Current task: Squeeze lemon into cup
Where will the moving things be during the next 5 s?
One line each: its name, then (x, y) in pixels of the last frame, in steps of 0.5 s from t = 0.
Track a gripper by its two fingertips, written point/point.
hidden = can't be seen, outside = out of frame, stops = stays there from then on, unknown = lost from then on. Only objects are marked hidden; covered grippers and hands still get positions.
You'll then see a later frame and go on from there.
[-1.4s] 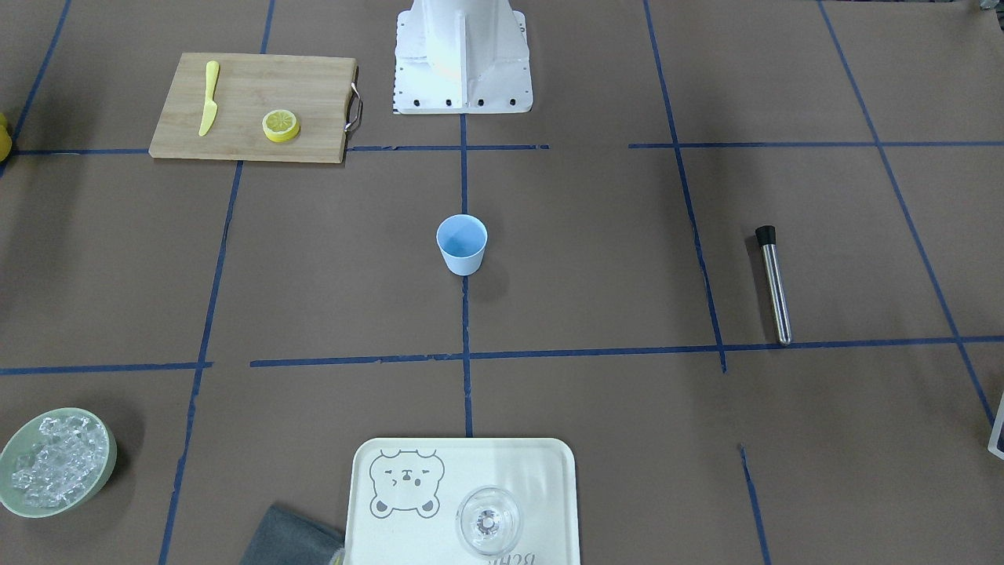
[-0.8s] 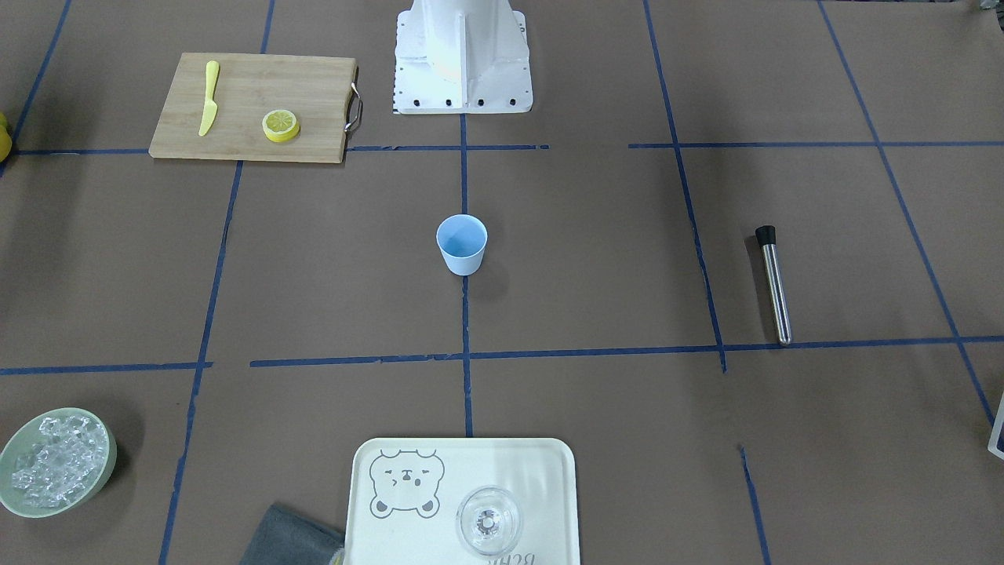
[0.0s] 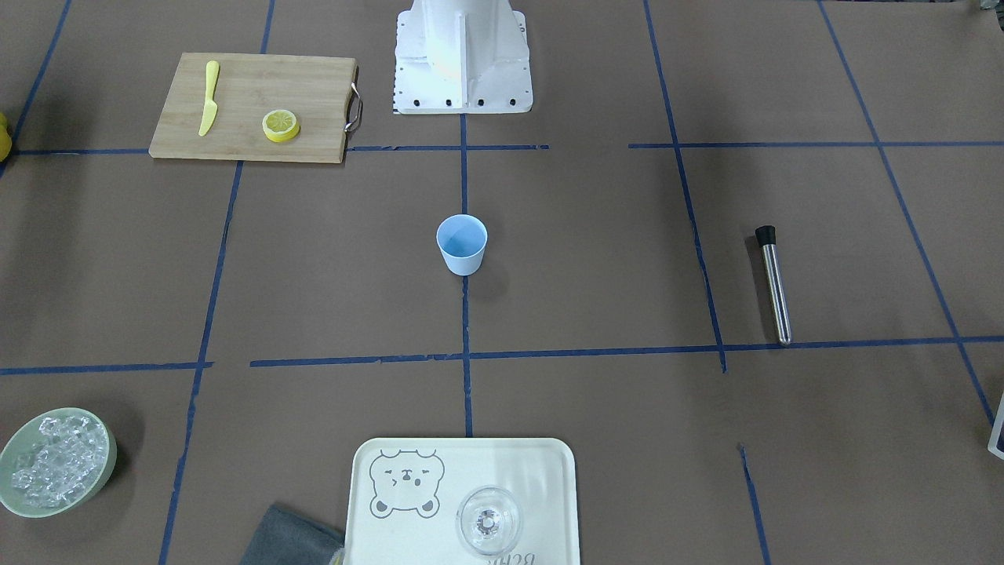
robot's right gripper: outside outside outside (132, 184)/(64, 200) (256, 145)/(198, 152) (304, 124)/(252, 126) (306, 116)/(257, 118) (303, 125)/(253, 126) stops

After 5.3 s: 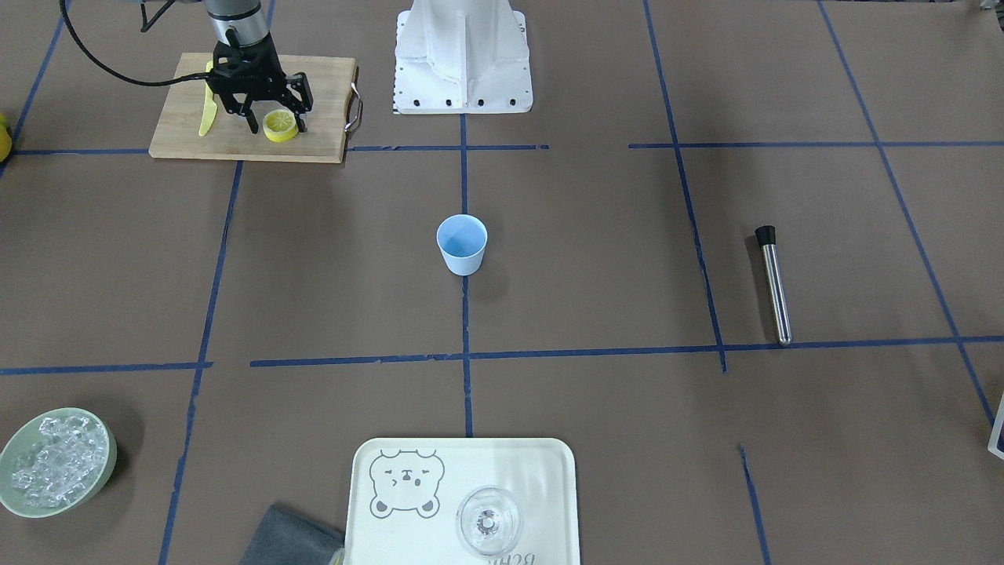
lemon slice: (279, 122) (279, 120) (279, 117) (282, 104) (301, 98) (343, 103) (380, 123) (411, 163) (442, 202) (460, 228) (461, 238)
robot's right gripper: (300, 132)/(259, 133) (300, 132)/(261, 133) (300, 129)/(268, 130) (301, 112)/(283, 113) (297, 101)/(279, 101) (358, 107)/(340, 106) (426, 146)/(408, 144) (467, 206)/(448, 204) (469, 231)/(451, 228) (466, 233)/(450, 231) (486, 232)/(434, 228)

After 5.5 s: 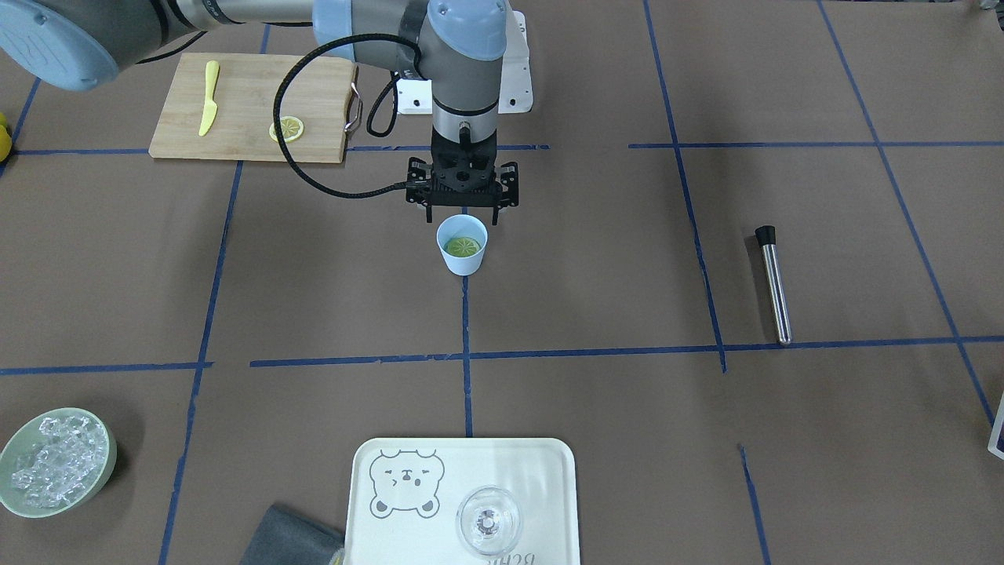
robot's left gripper: outside outside outside outside outside outside outside/(958, 230) (893, 286)/(835, 268) (815, 311)/(772, 306) (794, 319)/(756, 314) (784, 320)/(758, 316)
robot's right gripper: (489, 228)/(429, 225) (416, 258)/(350, 264) (214, 291)/(133, 307) outside outside outside outside outside outside outside outside

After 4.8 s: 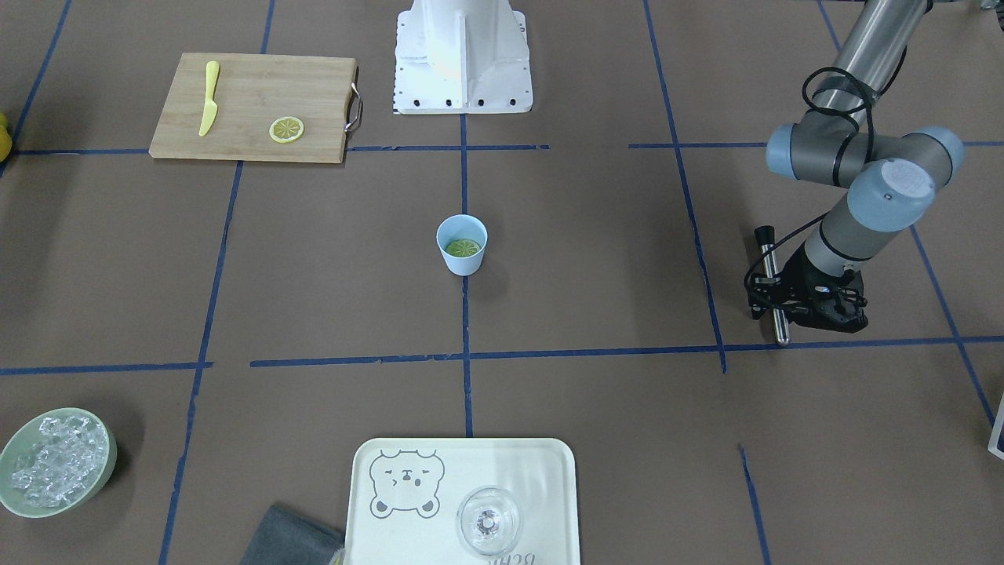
steel muddler with black tip: (773, 284) (772, 284) (771, 284) (721, 268) (659, 247) (597, 225) (533, 195) (475, 169) (468, 184) (463, 198) (465, 213)
robot's left gripper: (788, 320)/(754, 315) (784, 322)/(768, 318) (782, 321)/(765, 316) (748, 329)/(729, 319) (710, 320)/(689, 306) (591, 222)/(575, 204) (509, 164)/(500, 146) (462, 160)/(454, 142) (458, 179)/(449, 163) (459, 193)/(450, 178) (461, 207)/(452, 192)

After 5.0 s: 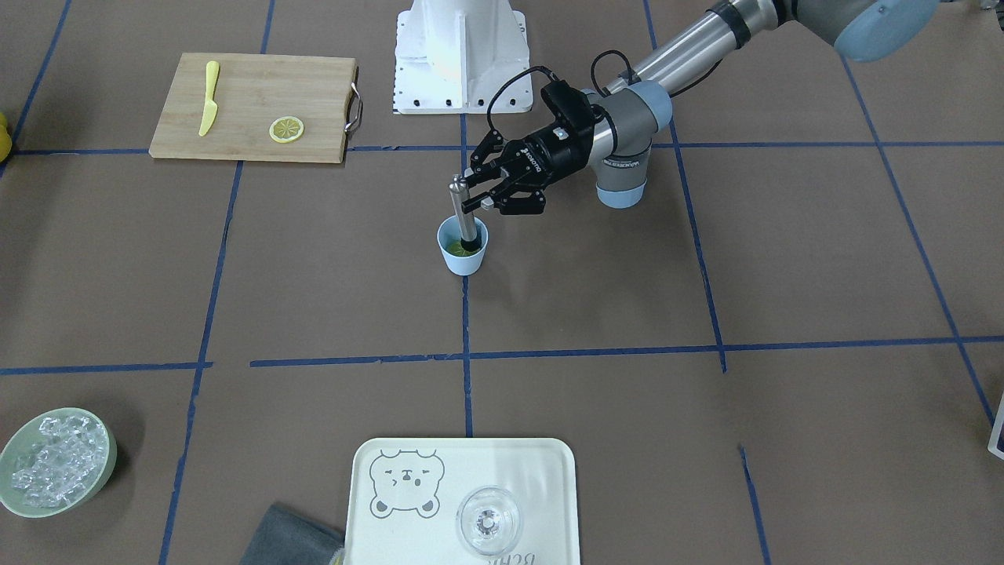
steel muddler with black tip: (464, 213) (473, 214) (482, 214) (491, 215) (584, 236) (681, 257) (779, 279) (806, 267) (782, 259) (747, 253) (741, 255)
robot's left gripper: (461, 207)/(452, 192) (457, 204)/(447, 189) (457, 186)/(447, 169) (487, 201)/(474, 184) (555, 279)/(540, 262) (671, 319)/(651, 304) (786, 315)/(764, 307) (826, 302)/(806, 300) (806, 300)/(787, 301) (761, 288)/(744, 289) (755, 289)/(739, 290)

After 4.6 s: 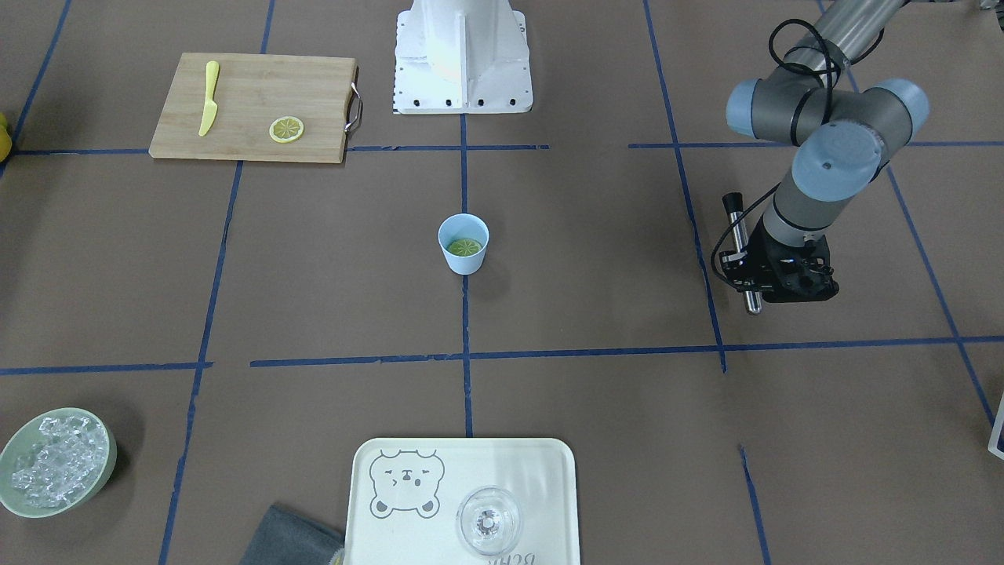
robot's left gripper: (758, 288)/(741, 288) (755, 290)/(739, 290) (772, 288)/(722, 287) (859, 304)/(793, 293) outside/(1000, 261) outside outside stops

